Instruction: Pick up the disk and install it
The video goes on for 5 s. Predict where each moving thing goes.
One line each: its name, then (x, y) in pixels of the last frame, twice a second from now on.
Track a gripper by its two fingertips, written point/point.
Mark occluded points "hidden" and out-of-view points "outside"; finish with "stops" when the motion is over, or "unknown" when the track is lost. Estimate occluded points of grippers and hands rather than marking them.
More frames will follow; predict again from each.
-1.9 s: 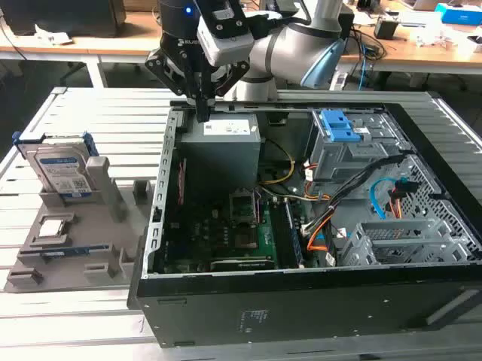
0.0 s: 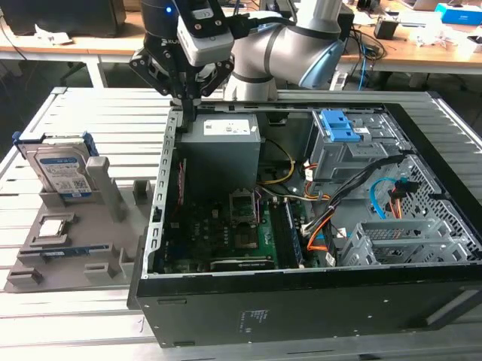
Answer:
gripper: (194, 129)/(193, 129) (188, 130)/(188, 130) (177, 130)/(177, 130) (161, 131)/(161, 131) (150, 132)/(149, 132) (140, 133)/(140, 133) (131, 134)/(131, 134) (125, 134)/(125, 134) (120, 134)/(119, 134) (112, 135)/(111, 135) (103, 136)/(102, 136)

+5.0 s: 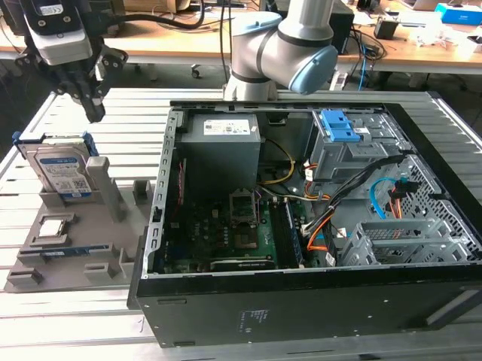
gripper: (103, 136)/(102, 136) (98, 136)/(98, 136) (90, 136)/(90, 137) (81, 137)/(81, 137) (75, 138)/(74, 138) (67, 138)/(67, 138) (61, 139)/(61, 139) (54, 139)/(53, 139) (41, 140)/(41, 140) (25, 141)/(25, 141) (14, 142)/(13, 142)

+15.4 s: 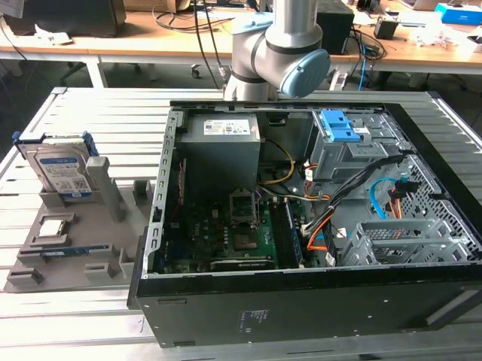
gripper: (5, 145)/(4, 146) (4, 146)/(4, 146) (4, 146)/(4, 146) (4, 146)/(4, 146) (9, 138)/outside (10, 134)/outside (13, 129)/outside (16, 125)/(2, 145) (19, 120)/(6, 140) (22, 116)/(9, 135) (24, 115)/(12, 134)

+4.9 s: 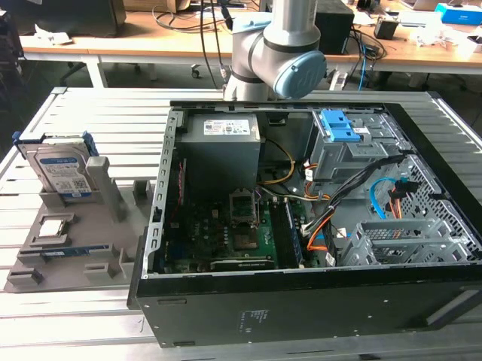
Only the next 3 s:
gripper: (24, 115)/(11, 133) (26, 117)/(13, 136) (27, 121)/(15, 140) (29, 123)/(16, 142) (30, 125)/(18, 143) stops

